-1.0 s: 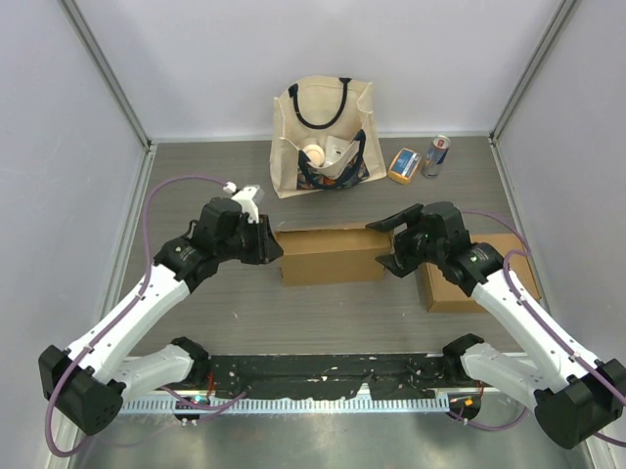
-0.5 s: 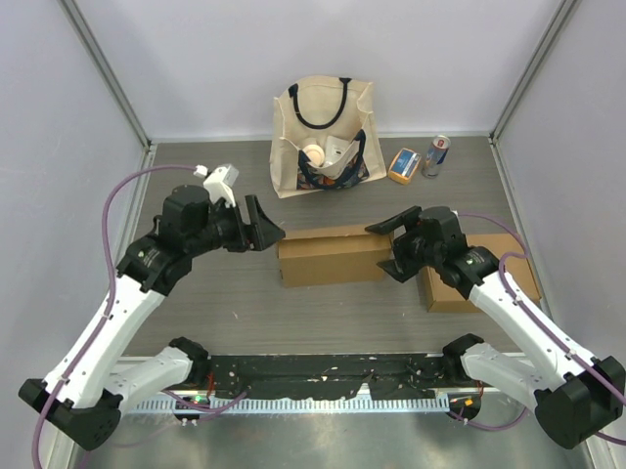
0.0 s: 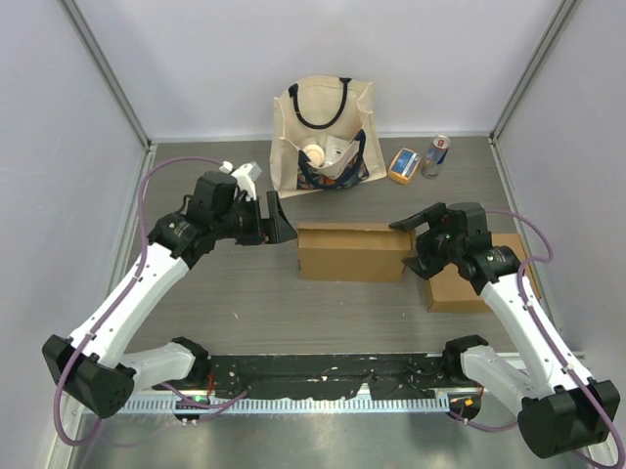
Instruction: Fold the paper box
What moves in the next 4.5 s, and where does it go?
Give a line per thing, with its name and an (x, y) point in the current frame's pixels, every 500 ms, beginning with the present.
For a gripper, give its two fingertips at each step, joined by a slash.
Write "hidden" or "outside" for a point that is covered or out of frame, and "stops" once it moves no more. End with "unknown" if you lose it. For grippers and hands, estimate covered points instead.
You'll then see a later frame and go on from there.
brown cardboard box: (353, 252) (350, 252) (350, 251) (349, 251) (349, 253) (346, 254) (344, 256) (342, 257) (355, 273) (361, 283)
robot's left gripper: (270, 236)/(296, 234) (281, 233)/(305, 231) (287, 248)/(304, 246) (286, 230)/(306, 226) (293, 248)/(299, 246) (288, 277)/(295, 275) (268, 283)/(291, 273) (284, 251)/(305, 238) (304, 263)/(324, 254) (307, 275)/(330, 266)
robot's right gripper: (391, 227)/(403, 260) (399, 222)/(412, 254) (396, 235)/(405, 260) (395, 234)/(402, 255) (398, 246)/(401, 253) (396, 259)/(399, 264) (407, 267)/(427, 282) (376, 240)/(396, 250) (382, 254)/(403, 260) (389, 272)/(413, 282)

